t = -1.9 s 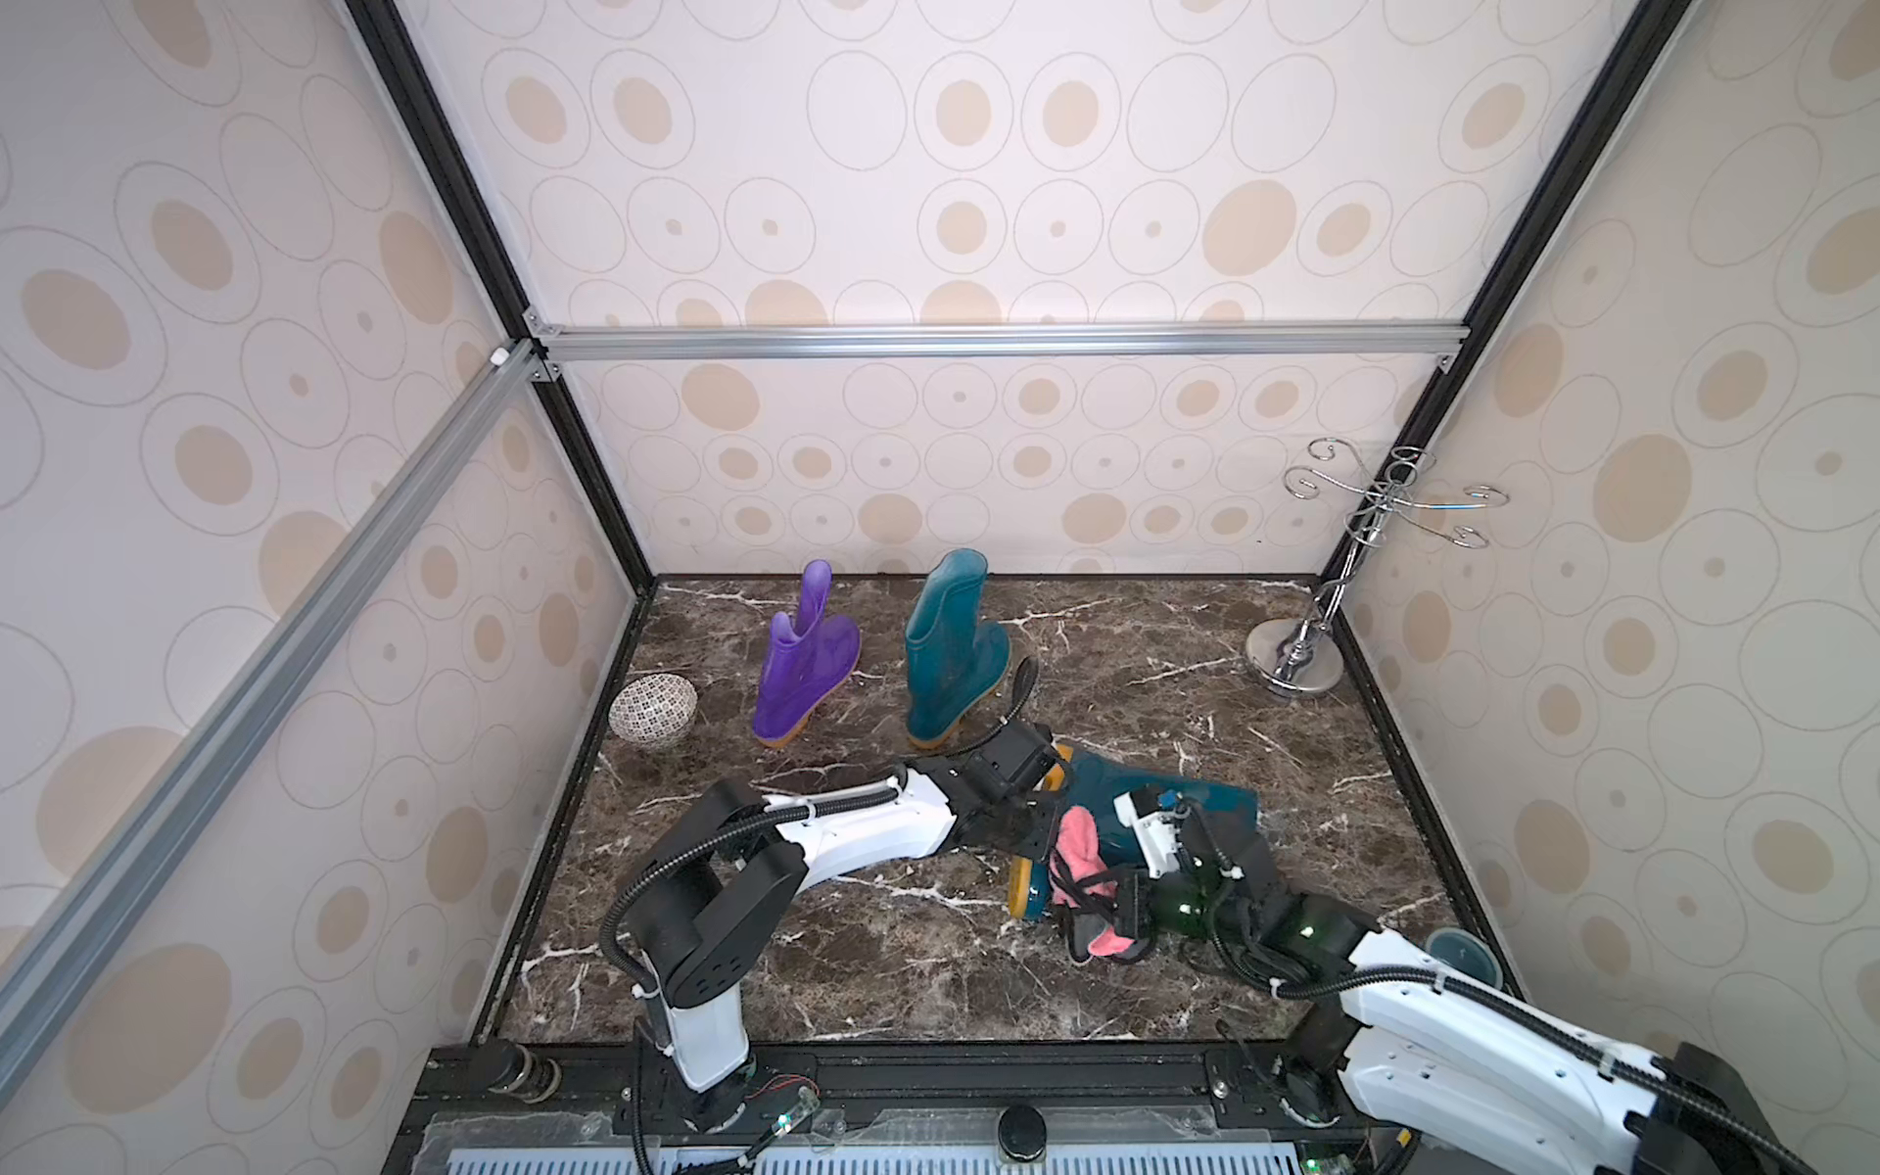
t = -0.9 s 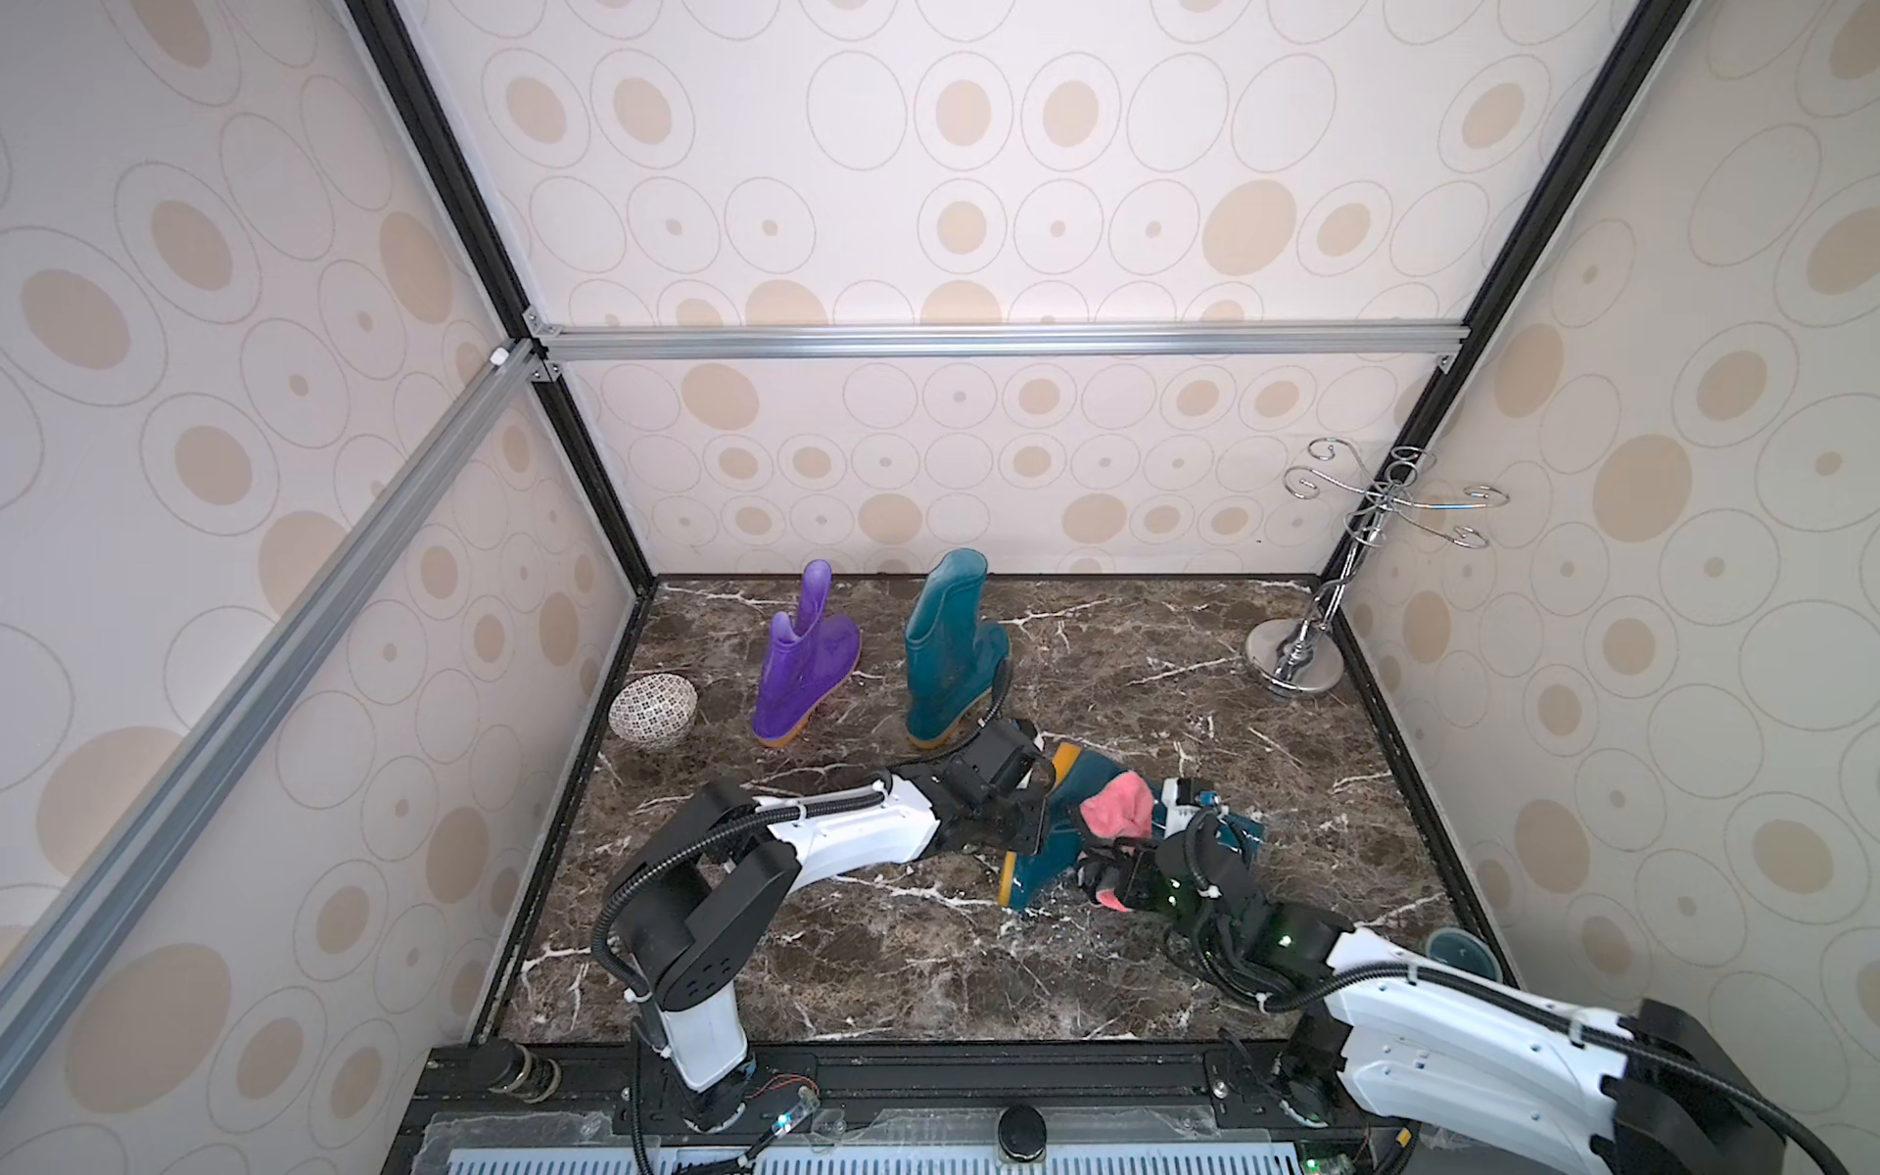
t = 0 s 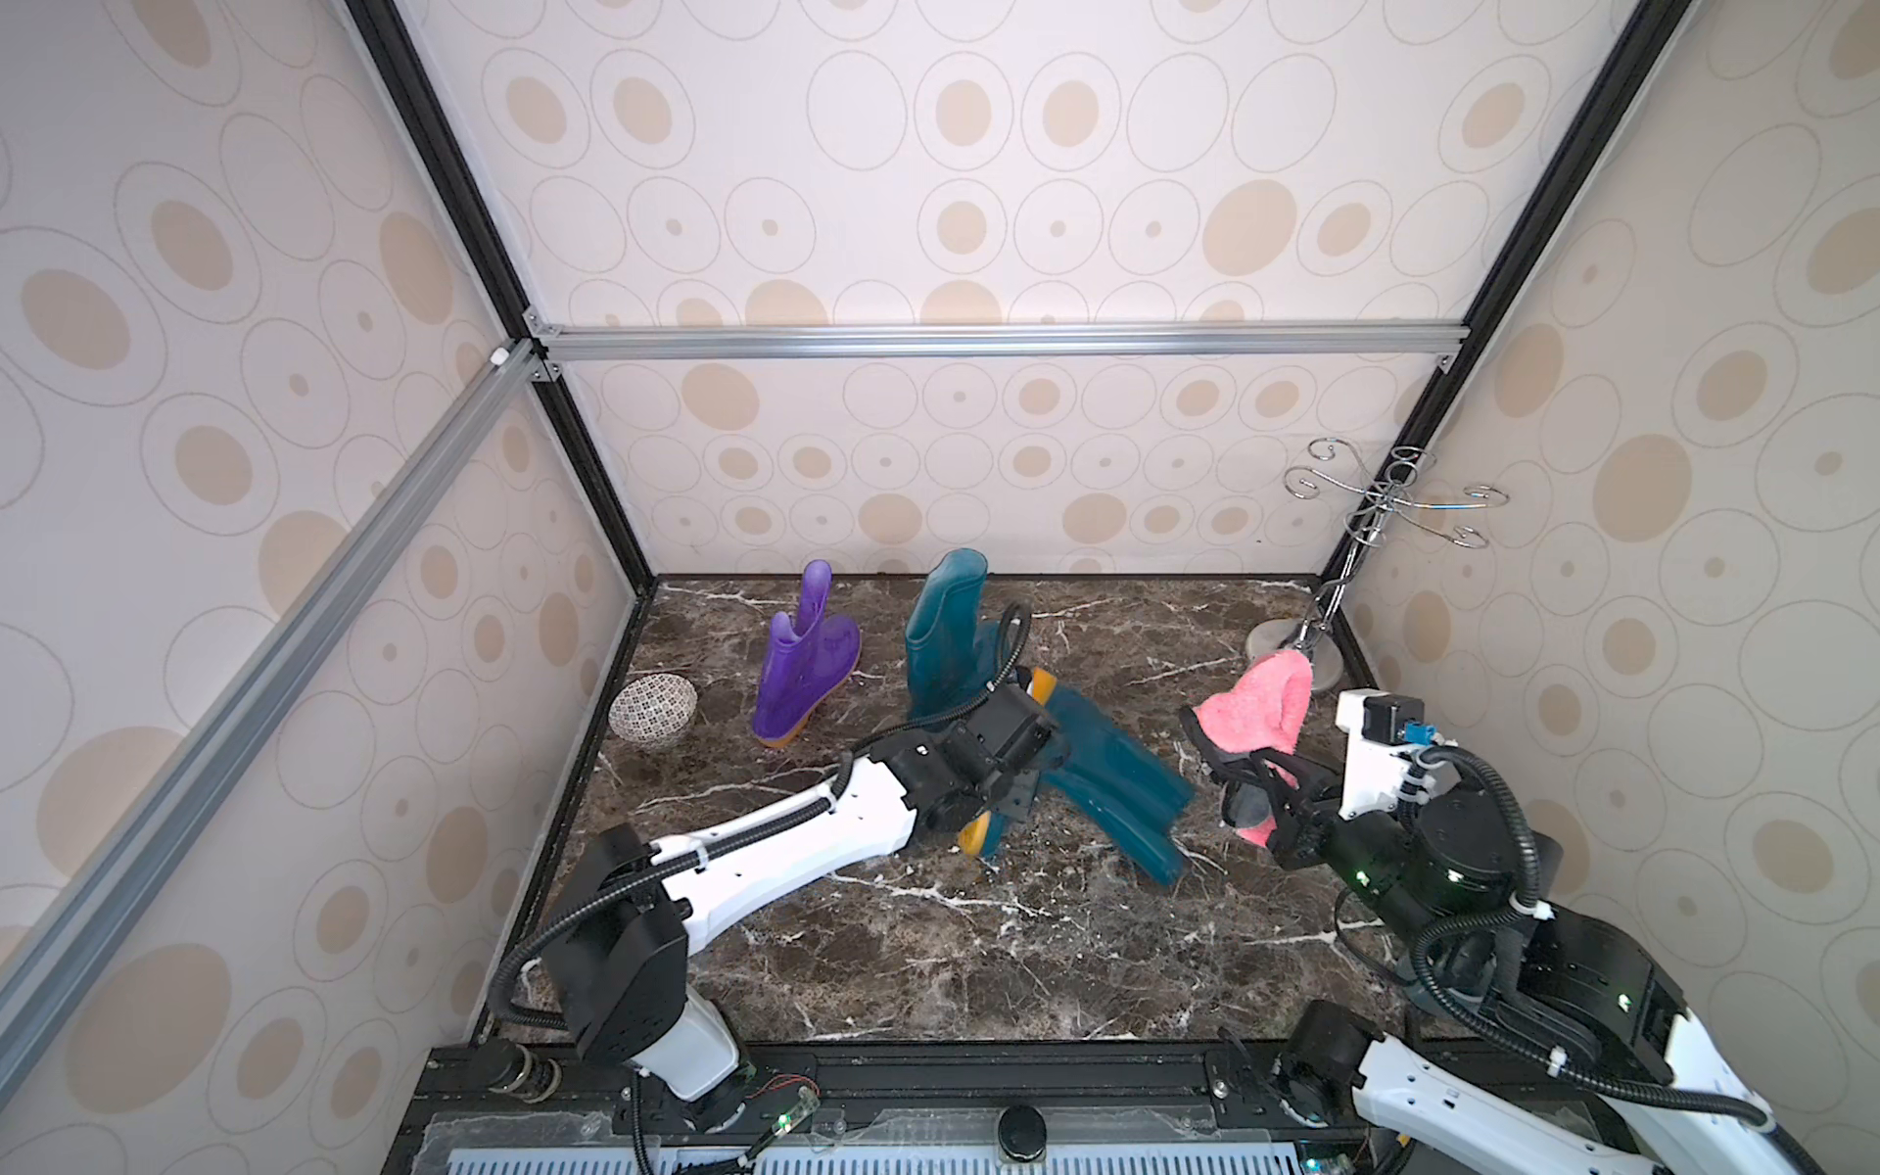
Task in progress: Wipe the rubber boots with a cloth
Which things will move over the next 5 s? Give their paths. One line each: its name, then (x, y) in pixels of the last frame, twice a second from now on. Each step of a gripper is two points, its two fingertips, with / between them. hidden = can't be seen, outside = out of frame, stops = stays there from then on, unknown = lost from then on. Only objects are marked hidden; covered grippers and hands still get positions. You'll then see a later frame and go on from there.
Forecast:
teal rubber boot with yellow sole: (1084, 775) (1122, 726) (1075, 690) (1127, 780) (1168, 830) (1163, 869) (1146, 858) (1121, 814) (1123, 823) (1122, 838) (1116, 841)
pink and grey cloth: (1251, 746) (1348, 740) (1386, 752) (1401, 763) (1386, 774) (1382, 784) (1376, 786) (1368, 785) (1316, 785) (1243, 788) (1196, 790)
left gripper: (1052, 752)/(1028, 799) (1137, 714)/(1151, 767) (1093, 714)/(1131, 740) (1127, 818)/(1169, 834) (1153, 868)/(1197, 873) (1129, 903)/(1173, 906) (1112, 903)/(1155, 910) (1101, 880)/(1142, 893) (1107, 889)/(1143, 908) (1112, 902)/(1137, 930) (1107, 901)/(1121, 941)
right gripper: (1225, 761)/(1225, 784) (1301, 755)/(1304, 778) (1325, 761)/(1328, 784) (1334, 768)/(1337, 791) (1324, 786)/(1327, 809) (1320, 793)/(1323, 817) (1315, 795)/(1318, 819) (1308, 793)/(1311, 817) (1272, 797)/(1274, 820) (1215, 805)/(1215, 827) (1173, 810)/(1173, 831)

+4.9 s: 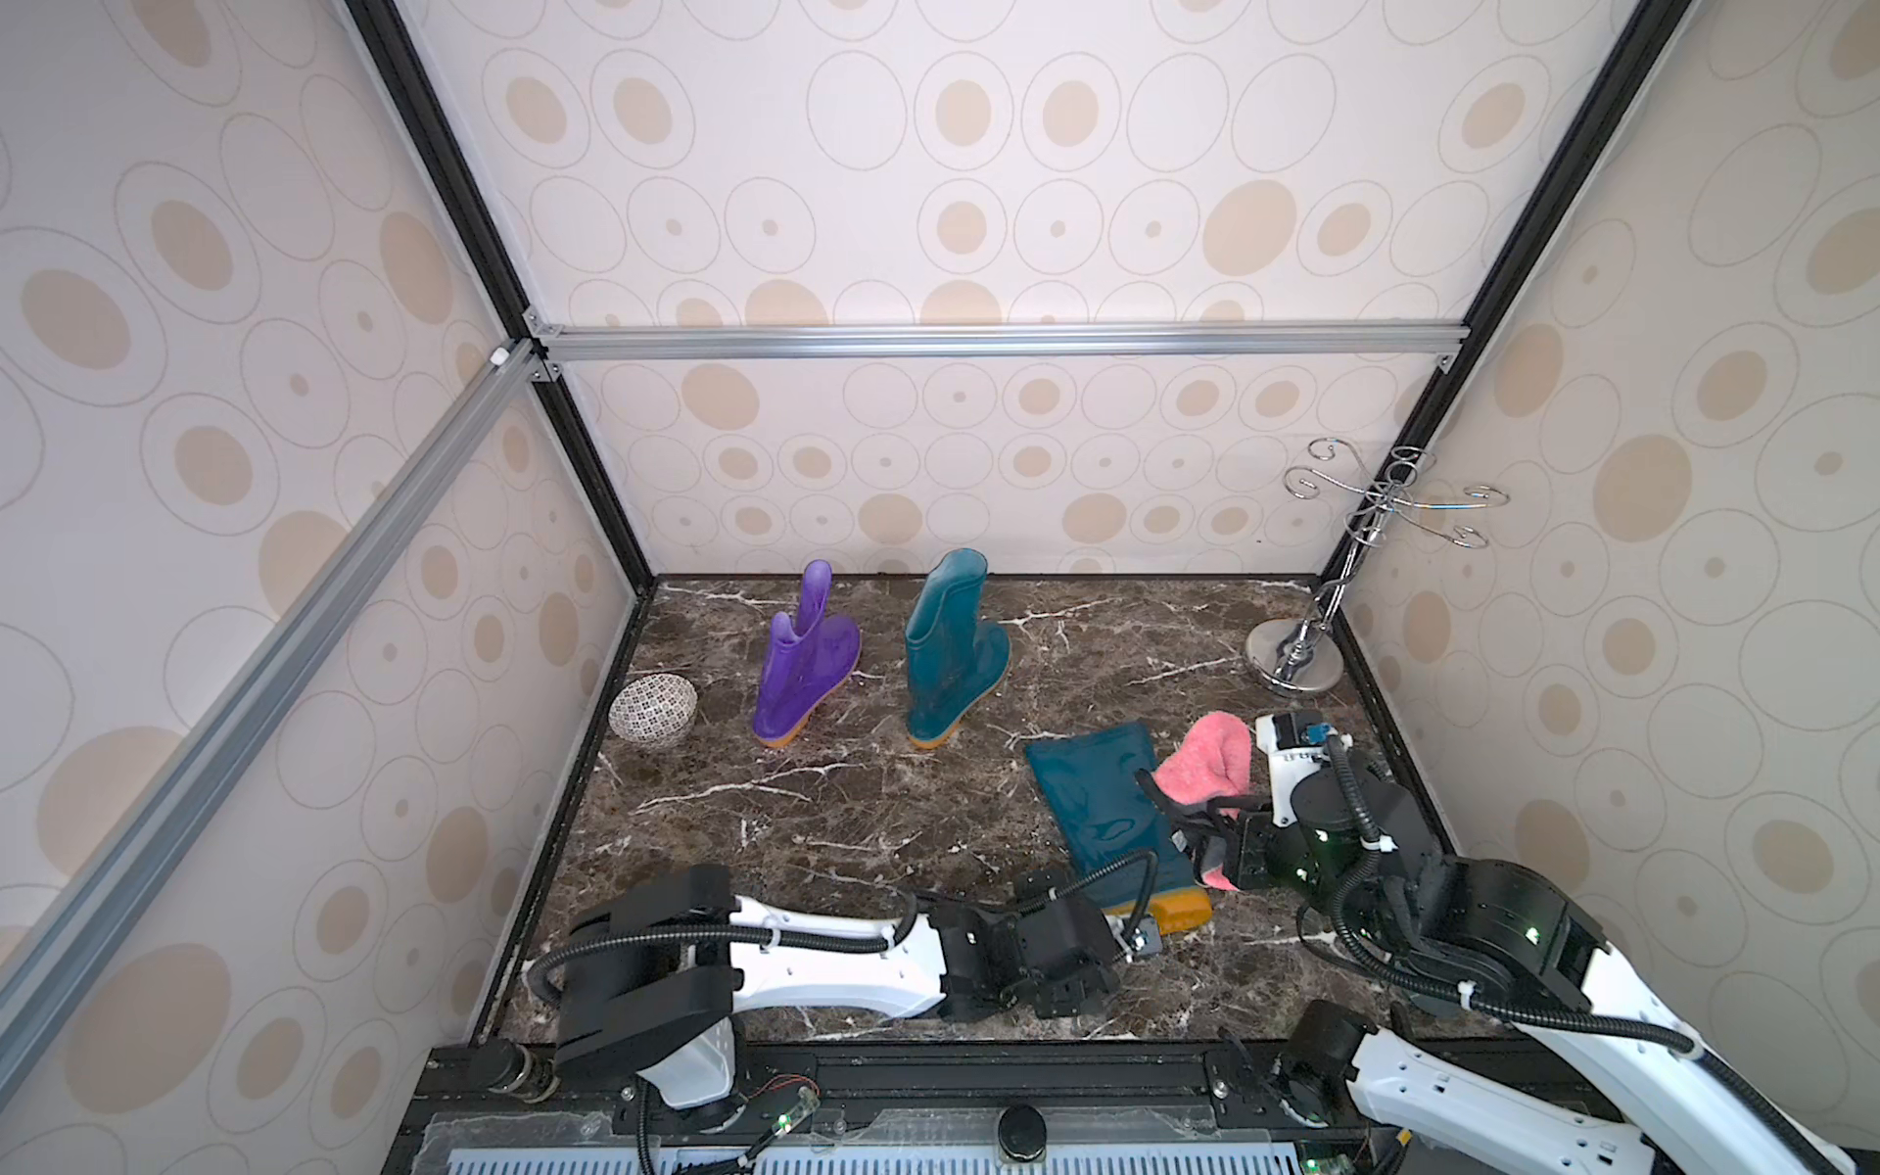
pink and grey cloth: (1202, 790) (1172, 787) (1151, 811) (1135, 822) (1119, 834) (1075, 799) (1037, 758) (1072, 799) (1061, 822) (1019, 778) (1114, 816)
left gripper: (1116, 902)/(1131, 940) (1069, 899)/(1081, 943) stops
right gripper: (1178, 811)/(1178, 831) (1151, 808)/(1151, 828) (1131, 825)/(1131, 846) (1116, 834)/(1118, 855) (1101, 843)/(1104, 864) (1066, 796)/(1075, 817) (1034, 755)/(1040, 778) (1063, 802)/(1069, 822) (1054, 822)/(1063, 843) (1010, 775)/(1019, 796) (1097, 820)/(1101, 840)

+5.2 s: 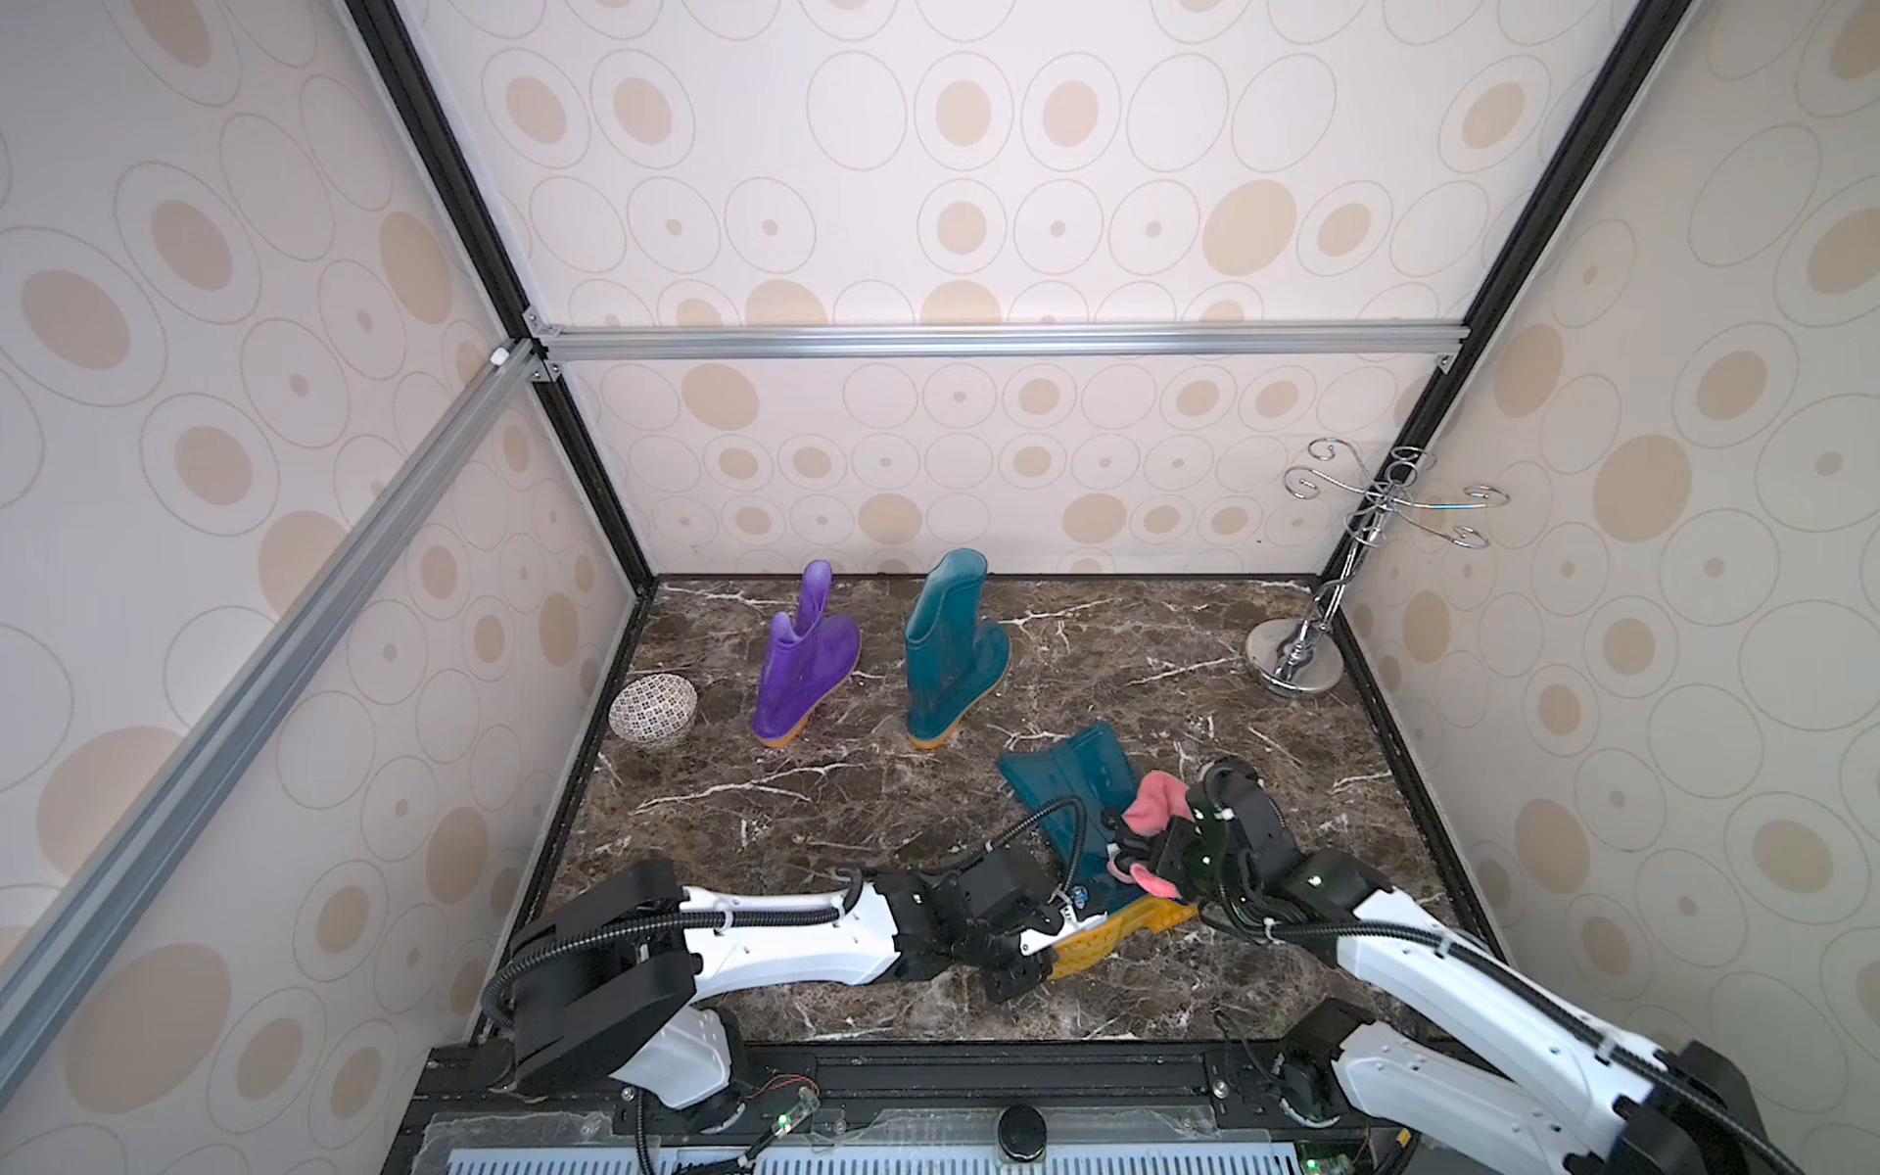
teal rubber boot with yellow sole: (1096, 846) (1096, 847) (1099, 849) (1099, 849) (1096, 849) (1096, 849) (1096, 847) (1114, 855) (1111, 853) (1061, 825) (1061, 825)
pink and grey cloth: (1151, 831) (1128, 820) (1101, 767) (1124, 752) (1185, 833) (1185, 852) (1191, 845) (1204, 878) (1211, 889) (1209, 877) (1175, 822)
right gripper: (1131, 837)/(1134, 858) (1110, 814)/(1117, 834) (1093, 752)/(1101, 773) (1115, 742)/(1121, 763) (1163, 830)/(1166, 850) (1157, 837)/(1159, 858) (1162, 821)/(1164, 841) (1180, 854)/(1183, 875) (1188, 861)/(1191, 881) (1196, 836)/(1200, 857) (1173, 789)/(1179, 809)

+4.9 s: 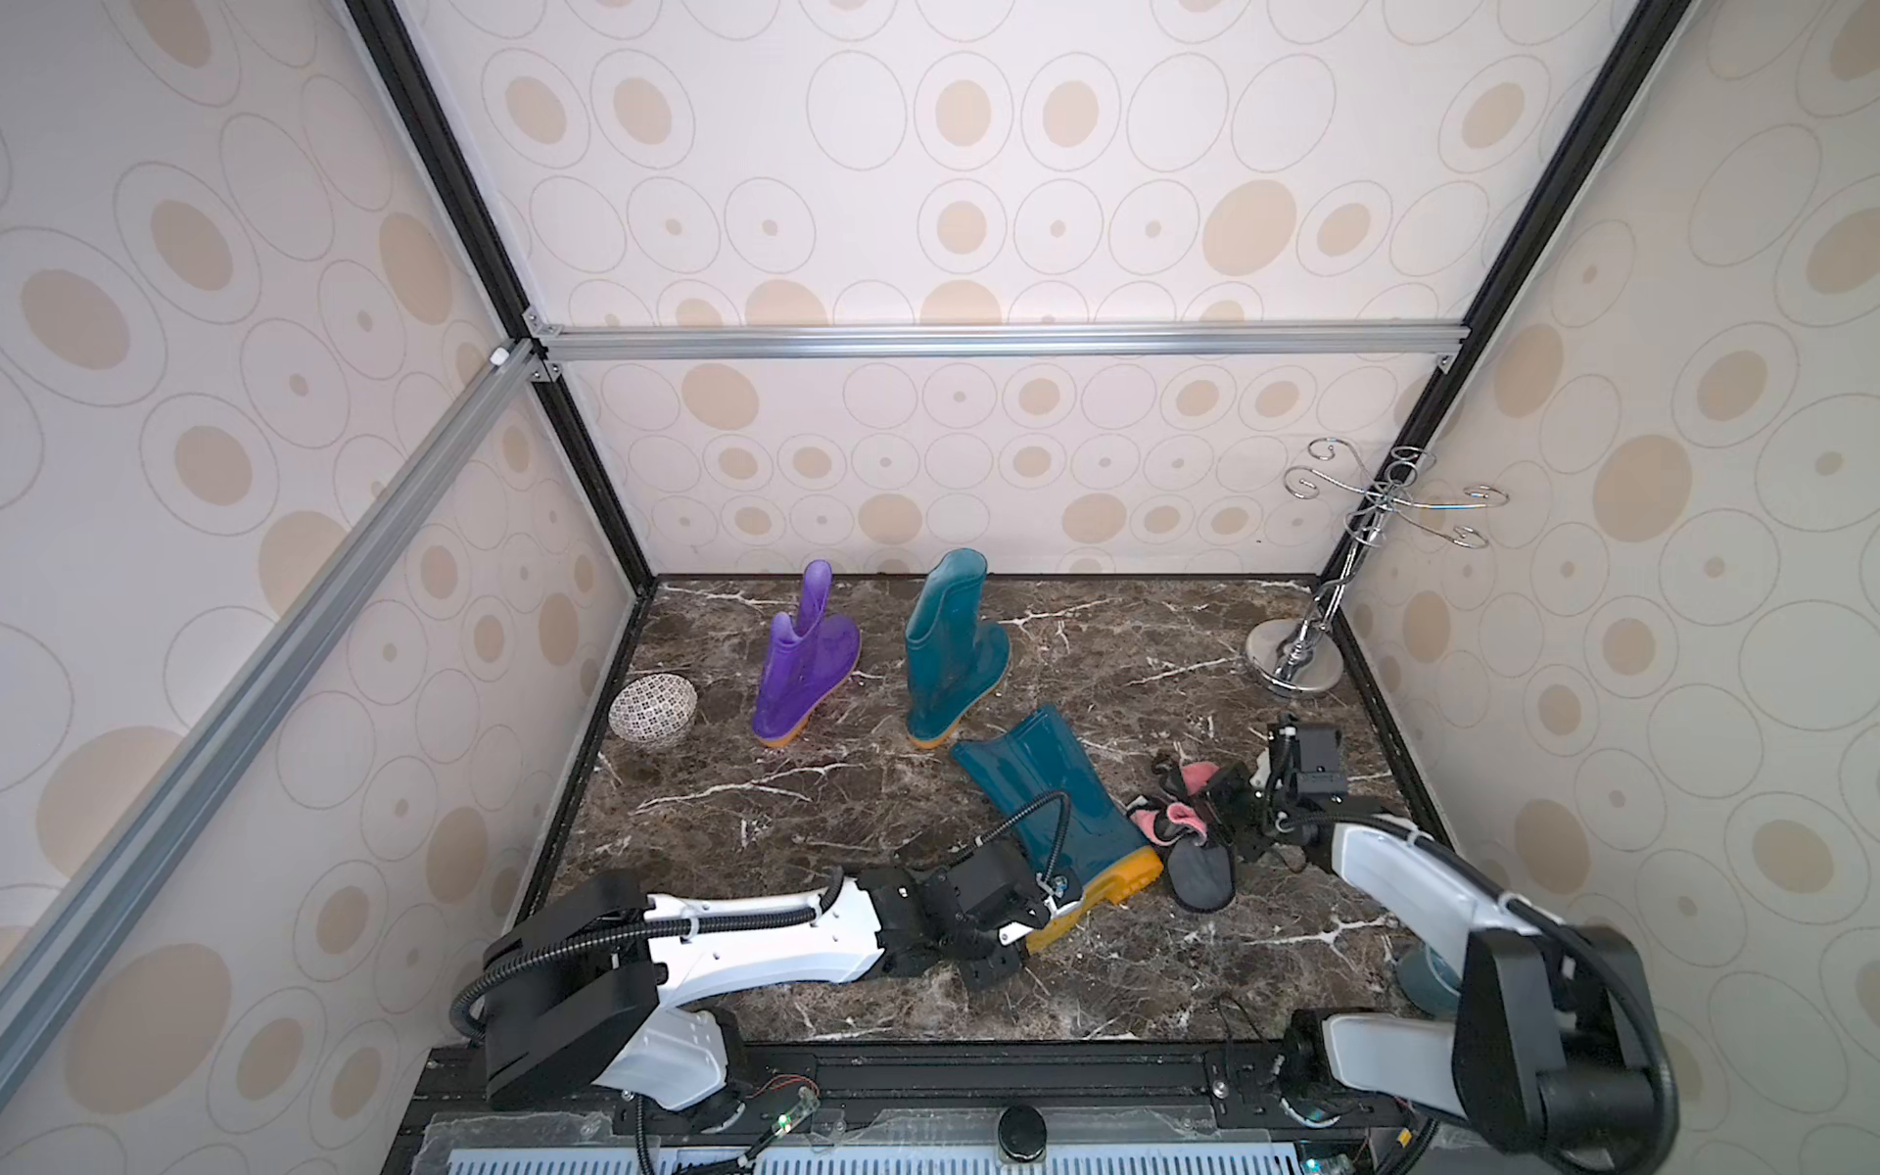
pink and grey cloth: (1181, 828) (1153, 809) (1164, 839) (1176, 859) (1157, 824) (1175, 869) (1171, 829) (1073, 833) (1045, 858) (1036, 861) (1026, 864)
left gripper: (1054, 881)/(1072, 919) (1054, 881)/(1072, 919) (1056, 884)/(1072, 923) (1057, 887)/(1072, 928) (1057, 887)/(1072, 928) (1057, 892)/(1072, 933) (1052, 894)/(1067, 935) (1022, 902)/(1038, 946) stops
right gripper: (1181, 793)/(1187, 814) (1144, 782)/(1150, 803) (1154, 818)/(1158, 839) (1164, 838)/(1167, 859) (1142, 796)/(1148, 816) (1164, 844)/(1168, 865) (1165, 816)/(1168, 837) (1067, 816)/(1074, 837) (1042, 852)/(1054, 870) (1035, 854)/(1049, 872) (1028, 856)/(1044, 874)

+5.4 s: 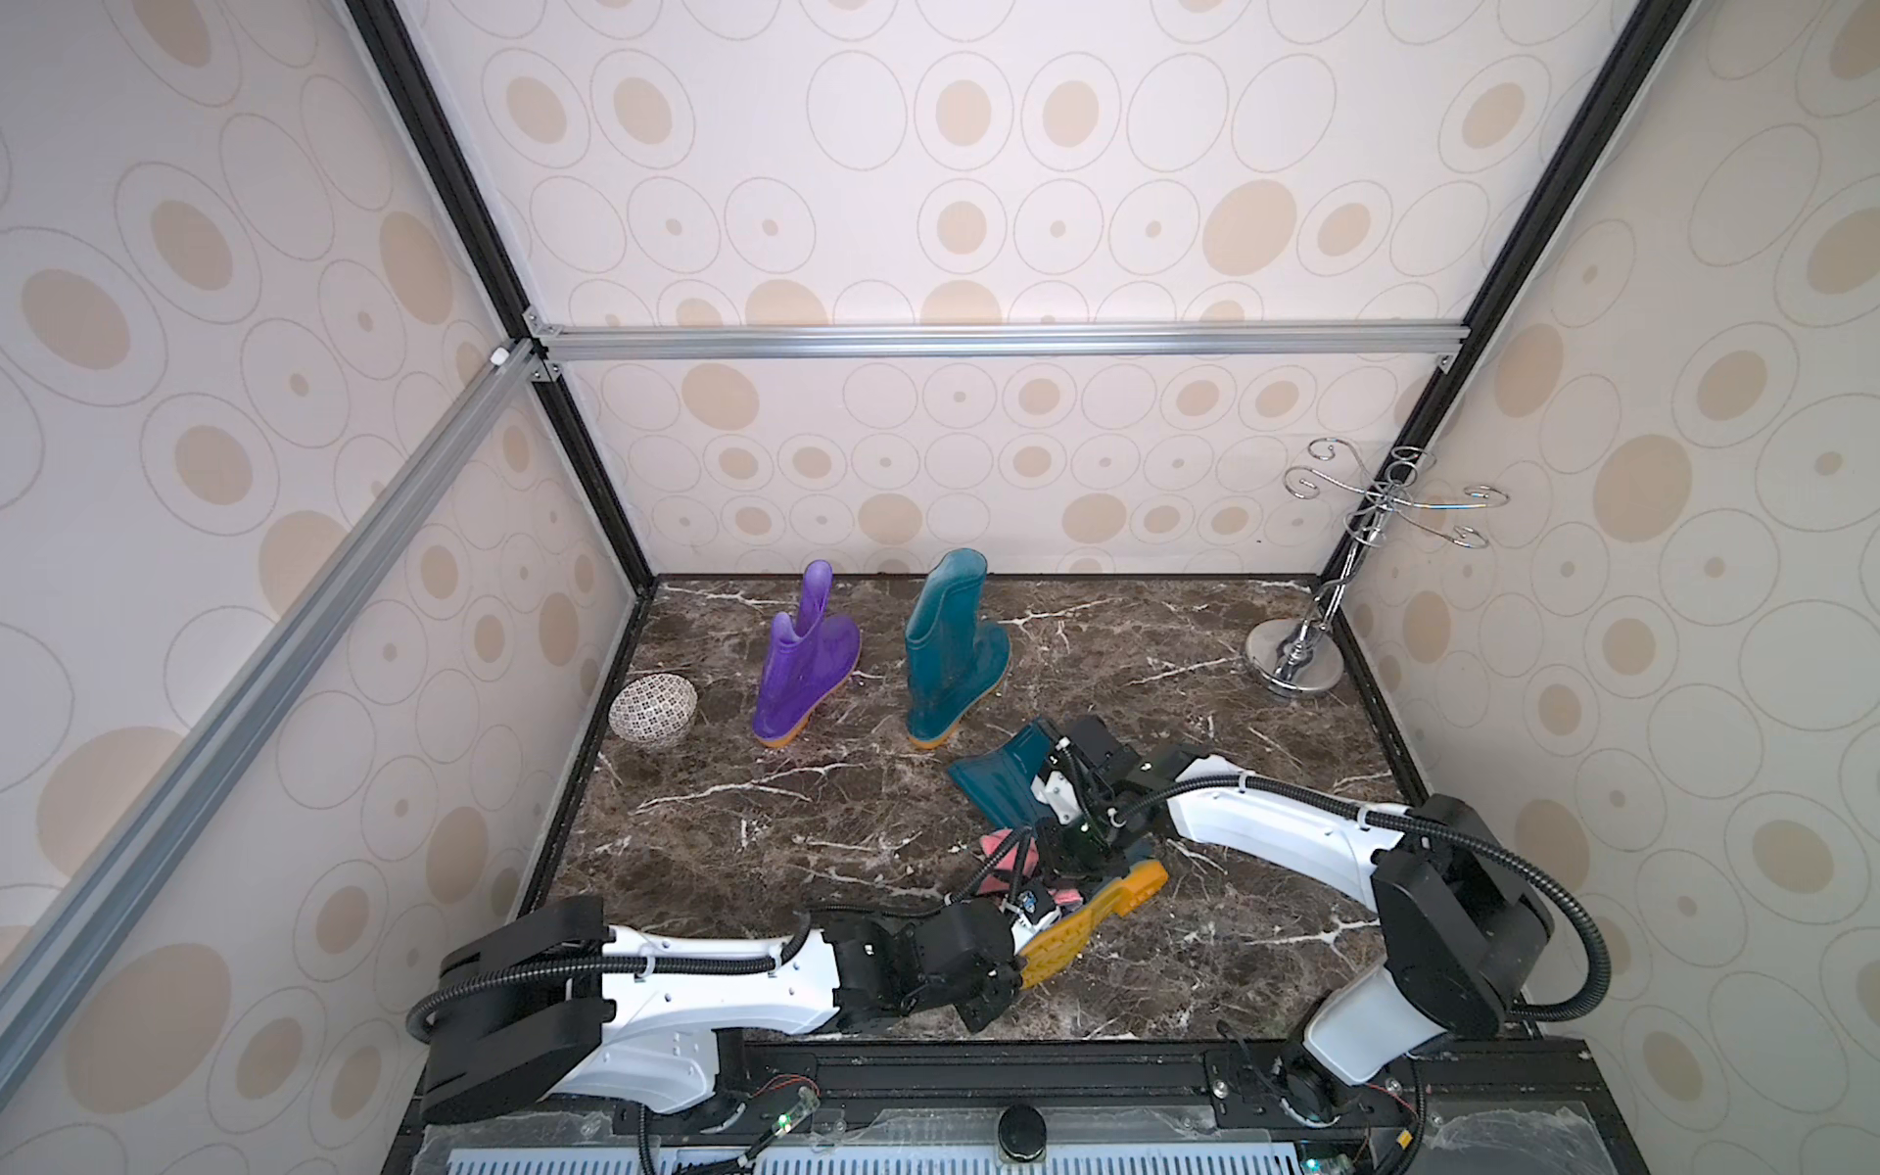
pink and grey cloth: (1019, 867) (1002, 870) (1099, 831) (1054, 861) (1094, 844) (1130, 831) (1120, 810) (1081, 748) (1096, 767) (1116, 803) (1124, 822)
right gripper: (1022, 858)/(1040, 875) (1010, 867)/(1027, 884) (1099, 822)/(1108, 840) (1046, 861)/(1057, 878) (1092, 839)/(1102, 856) (1132, 825)/(1139, 845) (1126, 799)/(1132, 820) (1082, 739)/(1090, 760) (1093, 756)/(1102, 777) (1110, 796)/(1118, 817) (1115, 818)/(1121, 839)

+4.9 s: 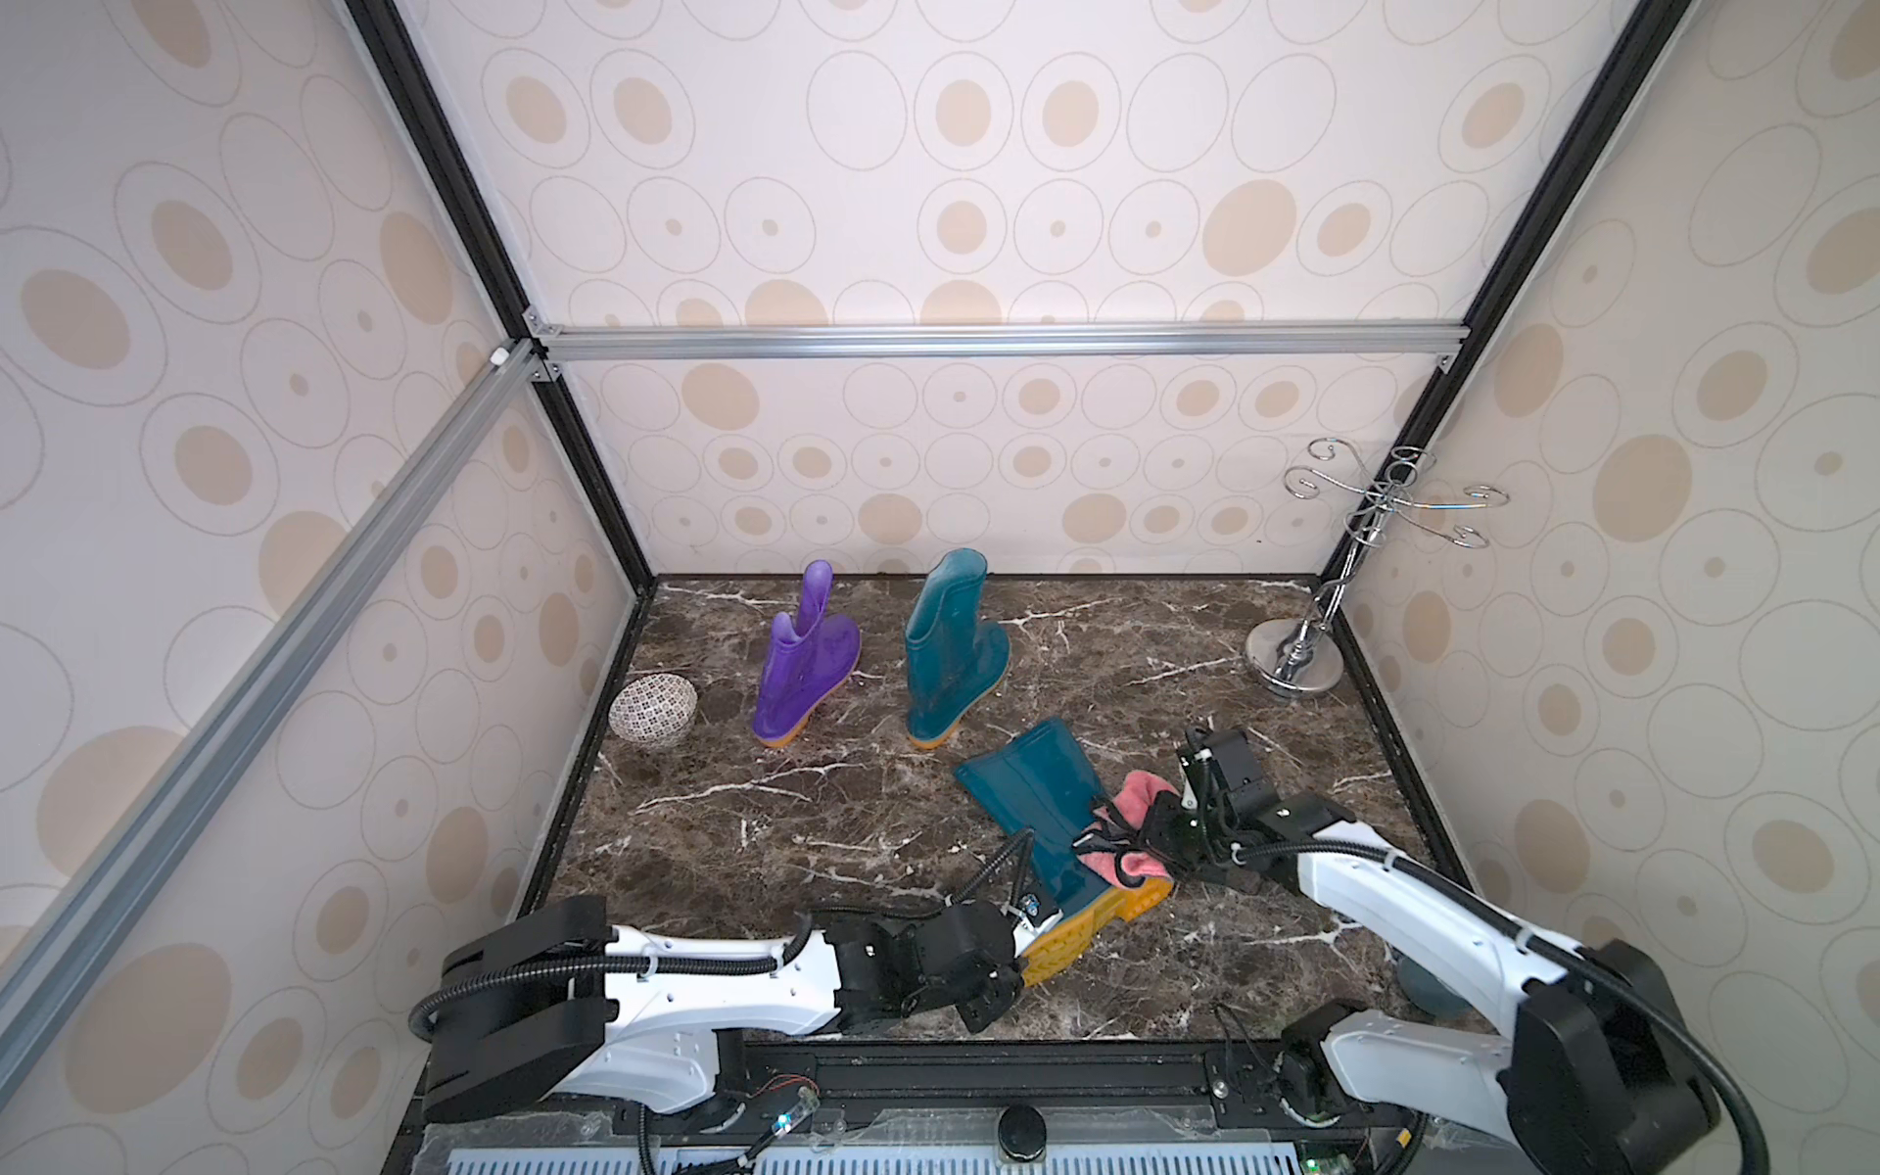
pink and grey cloth: (1131, 831) (1096, 787) (1094, 790) (1127, 839) (1103, 854) (1124, 836) (1157, 817) (1160, 804) (1150, 793) (1080, 795) (1025, 796)
right gripper: (1122, 828)/(1128, 849) (1086, 779)/(1094, 799) (1083, 789)/(1092, 810) (1111, 842)/(1116, 863) (1087, 861)/(1091, 881) (1113, 832)/(1119, 853) (1149, 809)/(1154, 830) (1153, 802)/(1157, 822) (1144, 796)/(1147, 816) (1076, 794)/(1083, 815) (1022, 793)/(1031, 814)

